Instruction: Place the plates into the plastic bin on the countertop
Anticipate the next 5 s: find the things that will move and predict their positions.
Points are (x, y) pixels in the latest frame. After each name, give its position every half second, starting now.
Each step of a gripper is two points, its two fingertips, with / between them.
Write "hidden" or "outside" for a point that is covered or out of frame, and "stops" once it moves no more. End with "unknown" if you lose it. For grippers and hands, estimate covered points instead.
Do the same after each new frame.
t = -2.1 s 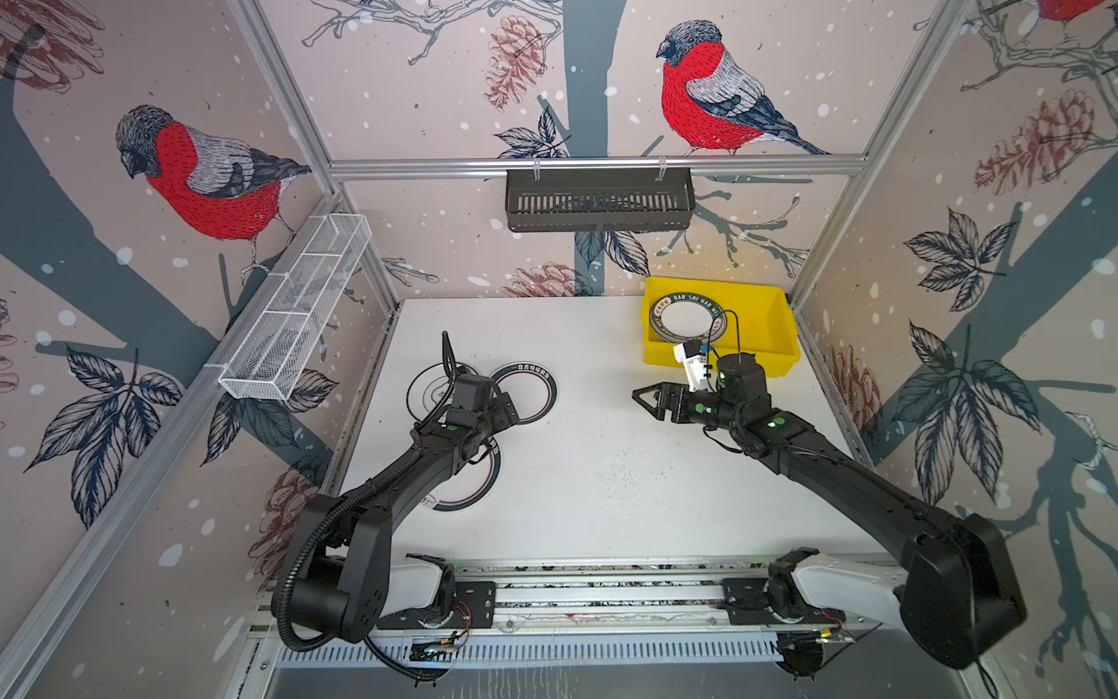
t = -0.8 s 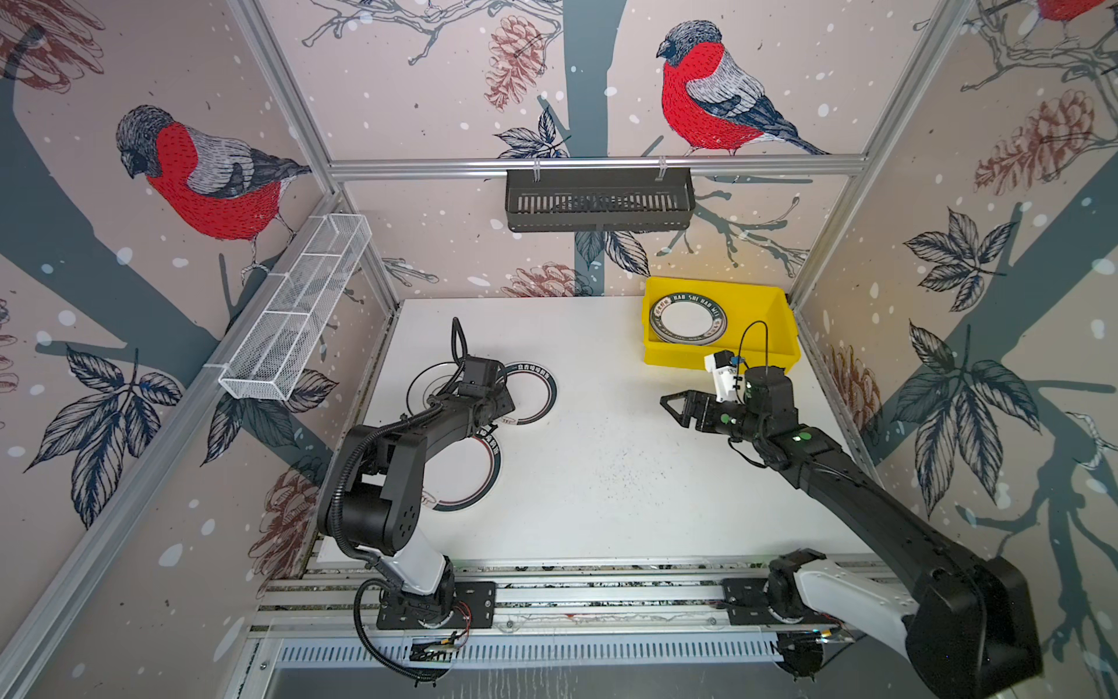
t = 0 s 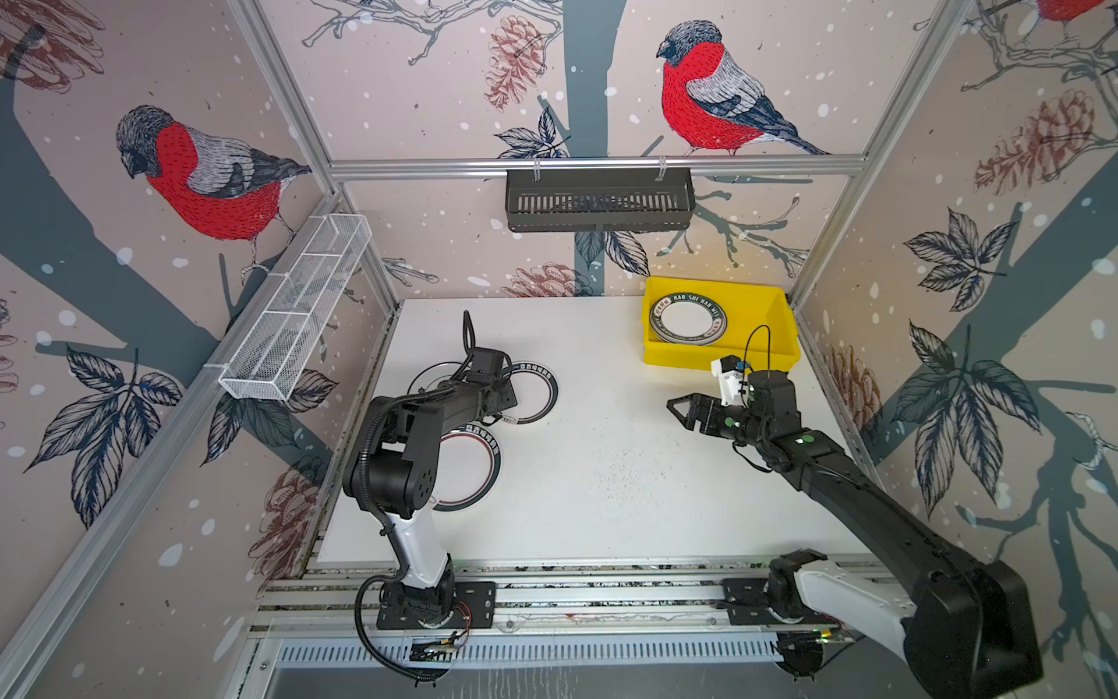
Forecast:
small plate with dark green rim: (522, 393) (537, 390) (555, 388) (580, 389) (599, 397) (617, 397) (645, 393) (657, 391) (674, 370) (699, 343) (710, 318)
left gripper: (508, 388)/(515, 405) (516, 384)/(521, 401) (528, 381)/(531, 399) (542, 374)/(545, 393) (562, 383)/(565, 390) (579, 385)/(580, 391) (603, 383)/(603, 390) (605, 383)/(609, 390) (585, 369)/(607, 376) (551, 359)/(577, 364) (515, 363)/(536, 367)
right gripper: (667, 404)/(688, 428) (669, 407)/(690, 431) (669, 409)/(690, 433) (668, 413)/(690, 438) (667, 418)/(689, 443) (666, 417)/(686, 439) (667, 411)/(682, 427) (678, 401)/(685, 409) (697, 378)/(702, 385) (719, 351)/(724, 358) (727, 326)/(733, 333)

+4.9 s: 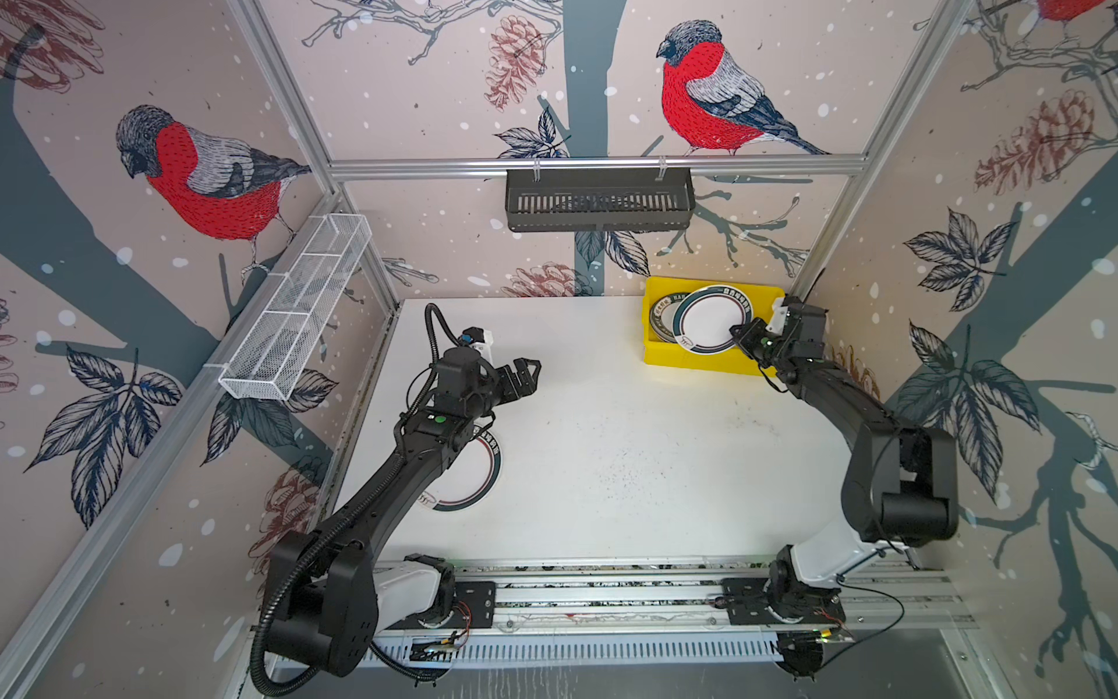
small plate with dark green rim: (713, 320) (704, 314) (693, 313) stops
left gripper: (519, 360)/(540, 363) (506, 372)/(526, 375) (495, 377)/(514, 380) (490, 377)/(507, 381) (472, 379)/(487, 398) (448, 374)/(462, 398) (436, 370)/(447, 389) (432, 376)/(441, 395) (434, 385)/(443, 403) (434, 387)/(442, 403) (443, 384)/(451, 401)
right gripper: (730, 329)/(735, 336) (720, 320)/(725, 327) (706, 308)/(714, 318) (701, 297)/(713, 311) (680, 331)/(694, 352) (667, 372)/(689, 401) (674, 384)/(701, 416) (682, 384)/(708, 419) stops

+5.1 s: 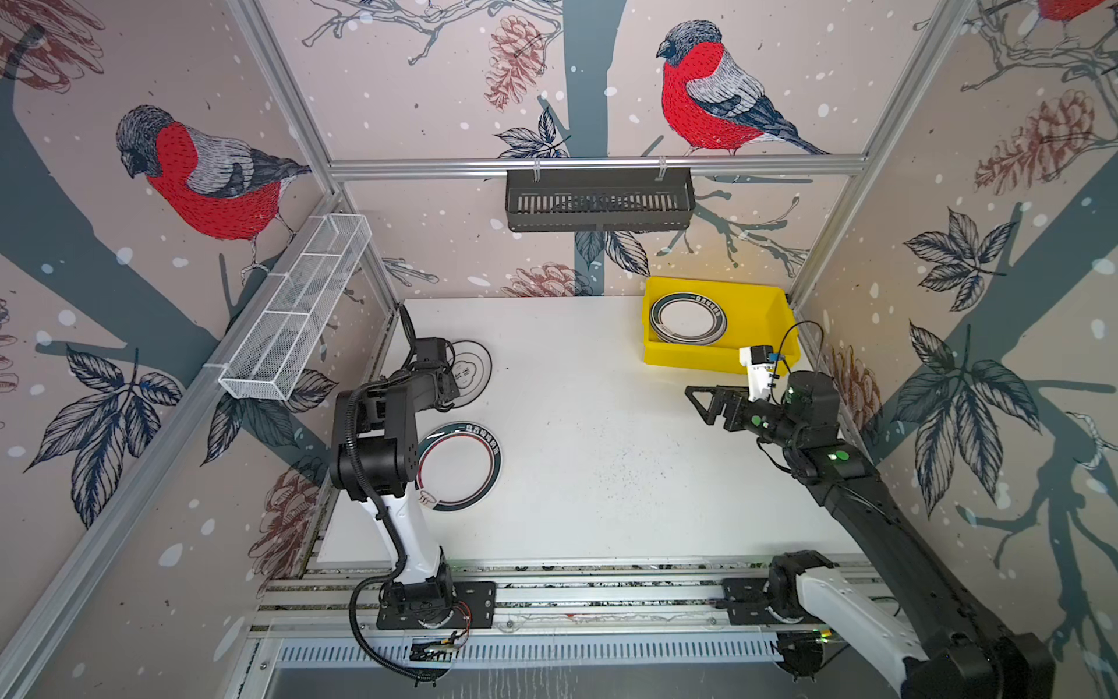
white plate with thin black rings: (456, 372) (479, 369) (507, 366) (528, 362) (538, 362) (538, 362) (538, 362) (538, 362) (541, 362) (548, 363) (563, 360)
left gripper: (447, 383)/(454, 400) (465, 383)/(470, 397) (494, 380)/(500, 391) (515, 377)/(522, 388) (524, 376)/(531, 388) (505, 358)/(512, 370) (504, 354)/(512, 367) (504, 351)/(512, 363) (508, 352)/(516, 362) (513, 355)/(519, 363) (527, 354)/(532, 361)
right gripper: (685, 390)/(709, 425) (674, 391)/(699, 423) (659, 399)/(684, 426) (646, 404)/(673, 428) (643, 405)/(669, 428) (643, 402)/(669, 425) stops

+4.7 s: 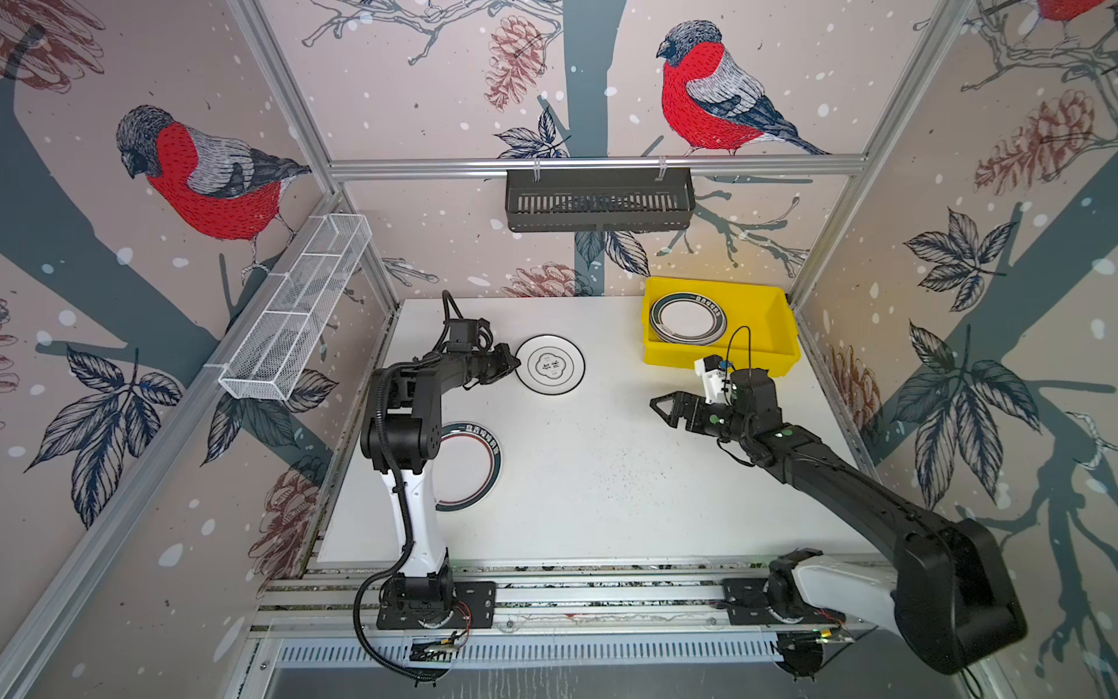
white plate with thin black rings: (550, 363) (572, 358) (596, 354) (627, 362) (632, 369) (632, 364) (663, 330) (680, 315) stops
left gripper: (515, 356)/(521, 363) (535, 352)/(539, 359) (558, 349)/(561, 356) (588, 354)/(590, 361) (594, 361)/(596, 368) (586, 354)/(603, 362) (564, 351)/(591, 357) (544, 354)/(570, 359) (526, 357)/(550, 362) (506, 362)/(527, 368) (471, 378)/(488, 393)
right gripper: (650, 402)/(674, 426) (651, 397)/(674, 423) (652, 392)/(674, 418) (656, 387)/(674, 408) (660, 382)/(670, 395) (662, 375)/(669, 384) (690, 344)/(696, 352) (701, 320)/(707, 329) (696, 305)/(704, 317) (686, 297)/(696, 313) (660, 335)/(675, 358)

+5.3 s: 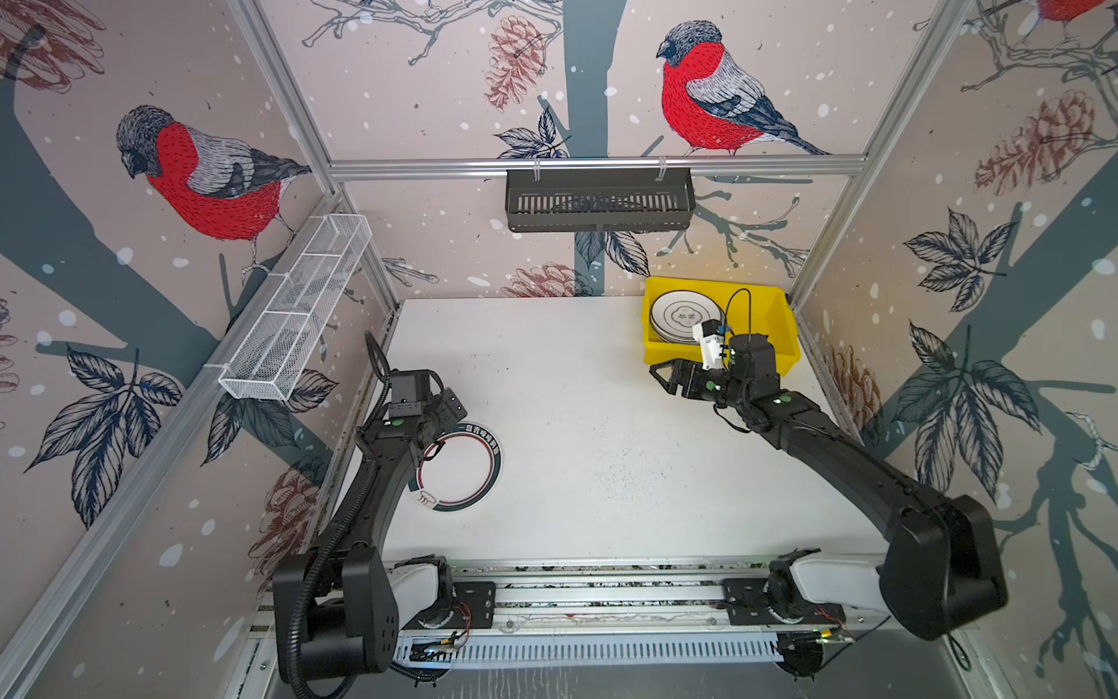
large plate with green and red rim: (454, 467) (454, 467) (454, 467) (461, 467) (492, 467) (509, 468) (523, 470) (529, 468) (537, 463) (545, 455) (542, 440)
left gripper: (451, 391)/(466, 414) (433, 405)/(449, 430) (440, 412)/(454, 435) (445, 414)/(459, 437) (473, 416)/(484, 440) (486, 422)/(496, 446) (494, 432)/(504, 455) (494, 463)/(502, 474) (501, 473)/(506, 480) (506, 464)/(510, 471) (502, 450)/(505, 457)

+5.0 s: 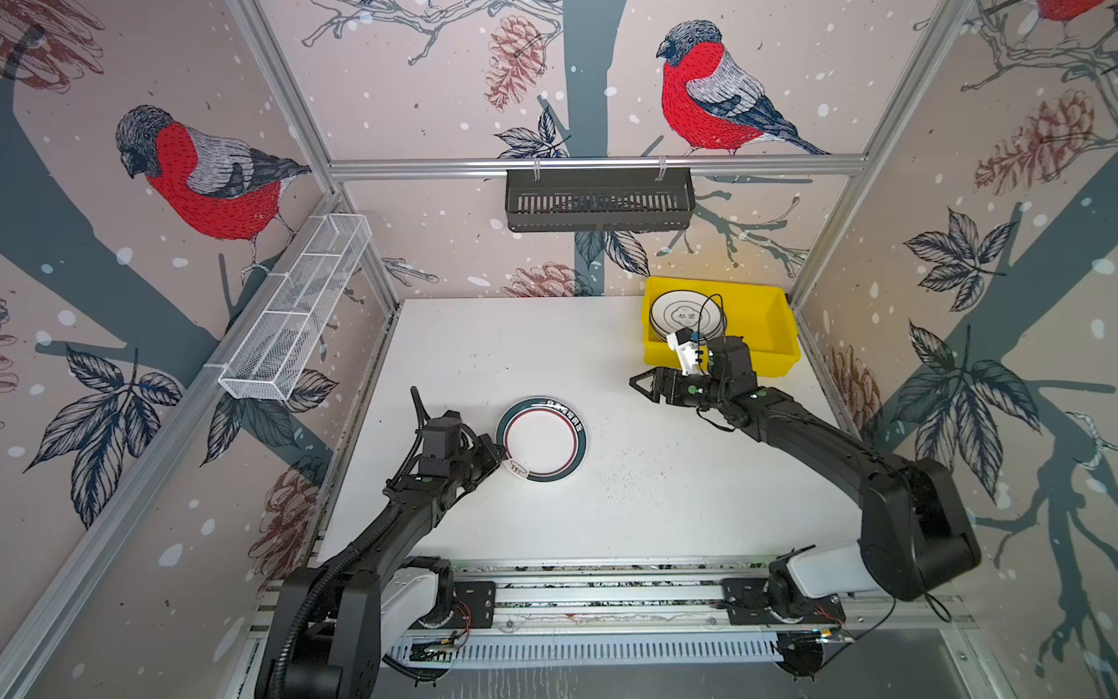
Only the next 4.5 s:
large plate with green and red rim: (542, 439) (550, 409) (570, 379) (597, 372) (600, 370) (617, 356) (660, 330) (692, 308) stops
left gripper: (501, 449)/(505, 456) (510, 418)/(514, 425) (528, 388)/(531, 395) (556, 379)/(557, 386) (554, 369)/(566, 376) (550, 358)/(574, 365) (538, 356)/(568, 362) (524, 360)/(553, 365) (515, 369)/(543, 372) (514, 369)/(540, 372)
right gripper: (629, 379)/(655, 402) (620, 386)/(645, 407) (613, 386)/(634, 407) (613, 383)/(627, 400) (619, 381)/(627, 391) (638, 369)/(643, 376) (679, 345)/(684, 353) (705, 321)/(711, 330) (692, 308)/(702, 318) (683, 292)/(695, 304)

